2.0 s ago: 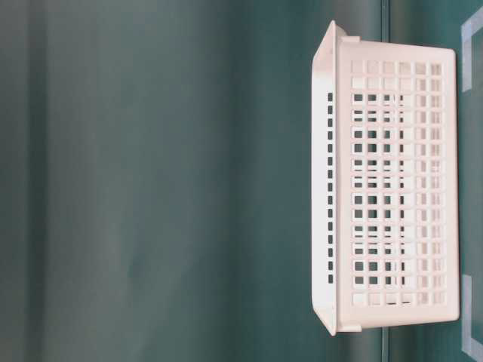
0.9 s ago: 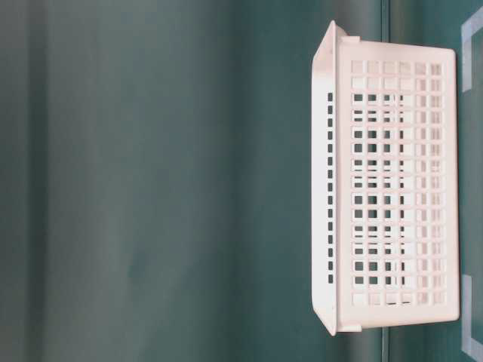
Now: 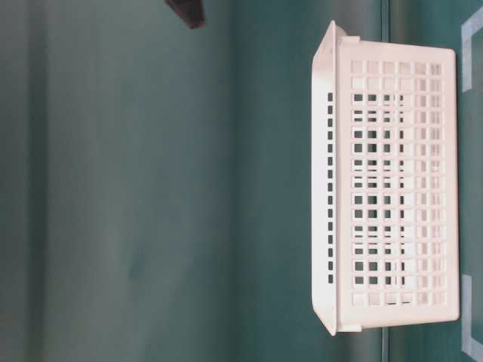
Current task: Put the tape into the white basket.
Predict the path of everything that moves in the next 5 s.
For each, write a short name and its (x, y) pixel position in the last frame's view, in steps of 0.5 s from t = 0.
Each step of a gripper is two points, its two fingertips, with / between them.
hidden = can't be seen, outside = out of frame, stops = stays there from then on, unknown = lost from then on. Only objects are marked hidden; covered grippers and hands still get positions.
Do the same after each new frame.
robot's right gripper: outside/(212, 24) outside/(274, 20) (289, 0)/(299, 26) (304, 14)/(310, 36) (358, 63)/(351, 73) (411, 113)/(392, 111) (448, 145)/(419, 137) outside/(447, 170) outside/(472, 196) outside outside

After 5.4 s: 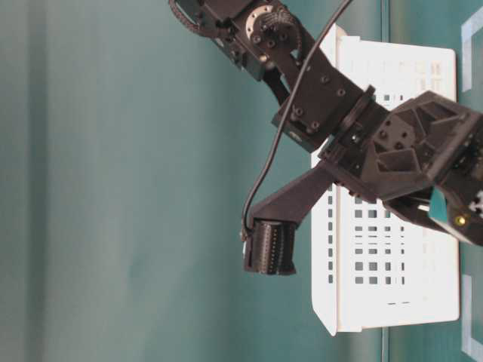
teal tape roll: hidden hidden hidden hidden hidden (435, 279) (363, 266) (337, 233) (310, 200) (303, 163) (315, 146)
robot's right gripper: outside outside outside outside outside (449, 291)/(423, 266) (368, 277)/(354, 255) (324, 253)/(318, 231) (304, 213)/(301, 190) (305, 171)/(303, 148) (313, 158)/(310, 136)

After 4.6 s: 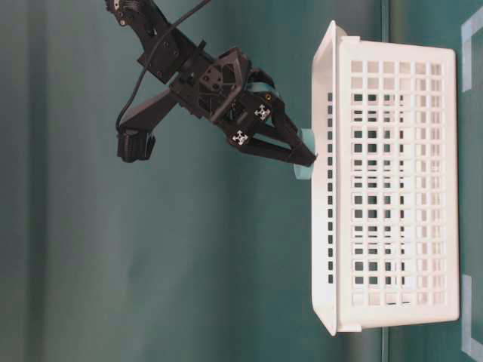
teal tape roll: (304, 154) (319, 143) (432, 137) stops
robot's right gripper: (306, 166)/(304, 143) (319, 159)/(312, 130) (283, 163)/(281, 134) (254, 180)/(257, 167) (282, 162)/(280, 164) (228, 110)/(238, 126) outside/(214, 28) outside outside outside outside

